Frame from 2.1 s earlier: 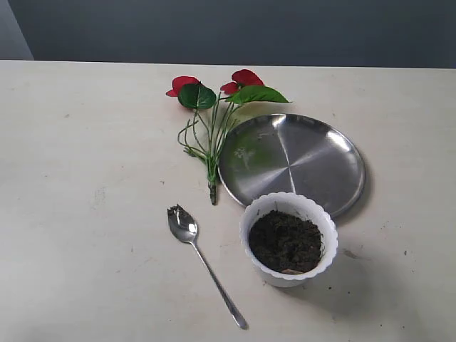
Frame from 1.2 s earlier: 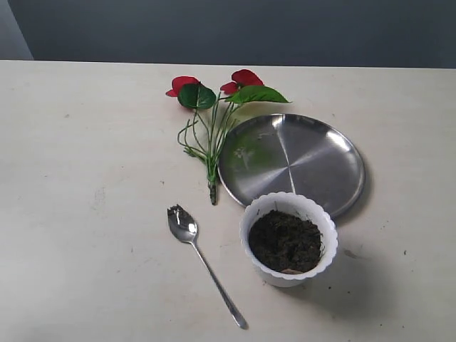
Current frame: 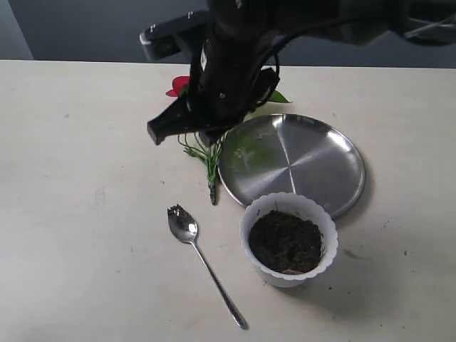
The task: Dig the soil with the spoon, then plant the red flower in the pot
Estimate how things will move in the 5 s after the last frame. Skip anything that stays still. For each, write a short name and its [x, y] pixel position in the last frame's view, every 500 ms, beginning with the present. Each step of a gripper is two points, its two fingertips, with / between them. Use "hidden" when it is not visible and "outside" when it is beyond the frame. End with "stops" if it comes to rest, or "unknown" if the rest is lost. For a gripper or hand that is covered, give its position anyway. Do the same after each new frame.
metal spoon: [204, 261] [204, 261] [204, 261] [206, 260] [209, 258] [205, 256] [194, 225] [239, 125] hidden [346, 173] [340, 189]
robot's right gripper: [207, 139]/[207, 139] [167, 222]/[188, 208] [187, 250]/[206, 235] [188, 264]/[206, 250] [190, 265]/[207, 250] [200, 257]/[202, 255] [163, 227]/[165, 226] [250, 109]/[252, 107] [319, 200]/[318, 197] [316, 175]/[315, 172] [334, 205]/[332, 203]

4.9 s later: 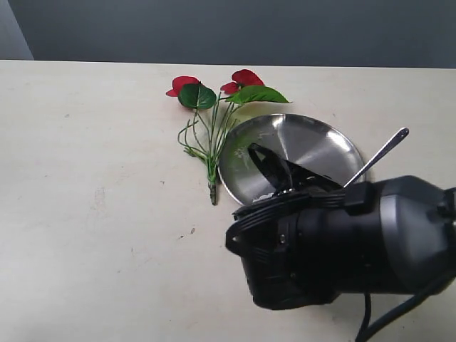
metal spoon: [342, 187] [333, 196] [335, 196] [328, 185] [341, 194] [343, 181] [328, 175] [341, 133] [312, 164] [294, 169] [294, 169]
robot's right gripper: [337, 201]/[335, 199] [328, 204]/[326, 203] [331, 206]/[328, 204] [324, 191]/[321, 189] [328, 216]/[326, 214] [354, 179]/[353, 176] [316, 169]/[317, 166] [329, 130]/[330, 128] [300, 159]/[301, 157] [269, 121]/[279, 113] [220, 120]/[246, 114]

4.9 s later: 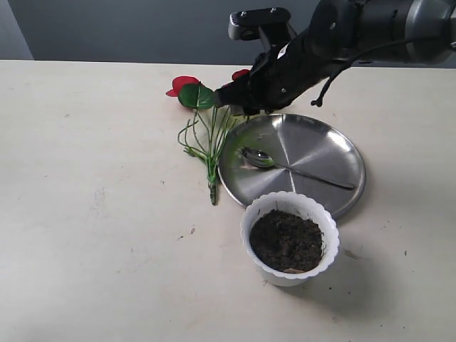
red flower with green leaves: [221, 121] [221, 121] [221, 121] [221, 121] [217, 122] [213, 124] [195, 110] [146, 43] [271, 49] [370, 82] [332, 76]
robot's right gripper: [231, 111]/[250, 106] [186, 111]/[215, 107] [169, 96]/[198, 92] [204, 97]/[232, 90] [200, 112]/[227, 107] [202, 119]/[218, 116] [200, 107]/[202, 107] [152, 30]/[154, 30] [297, 0]/outside [384, 108]/[386, 107] [345, 82]/[347, 81]

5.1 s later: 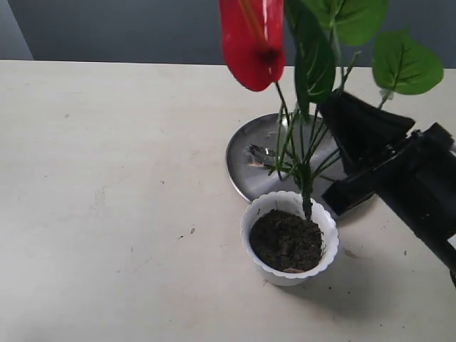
red flower with green leaves: [324, 75] [285, 105] [269, 123] [269, 128] [282, 128] [284, 130] [282, 132] [280, 135] [283, 134] [281, 134] [263, 139]
robot's right gripper: [328, 99]/[330, 98] [291, 131]/[293, 131] [280, 145]/[281, 144] [291, 160]/[292, 159] [303, 170]/[305, 169] [311, 178]/[313, 177] [310, 183]/[312, 183] [313, 186]/[315, 185] [320, 185]/[321, 185] [323, 190]/[324, 189] [321, 197]/[323, 197]

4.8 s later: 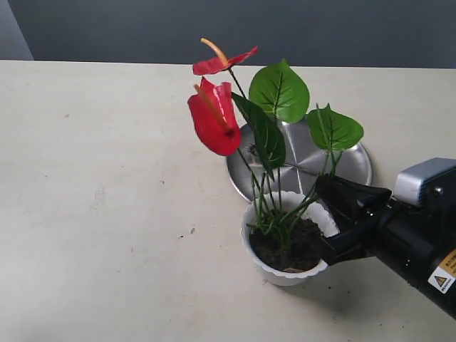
red flower with green leaves: [271, 137] [251, 143] [241, 147] [238, 149] [235, 152] [234, 153] stops
robot's right gripper: [321, 193]/[323, 193] [322, 204]/[323, 204] [322, 213]/[324, 213] [315, 221]/[316, 221] [315, 225]/[316, 225] [312, 256]/[327, 250] [304, 231]/[319, 225] [347, 183]/[347, 183] outside outside outside

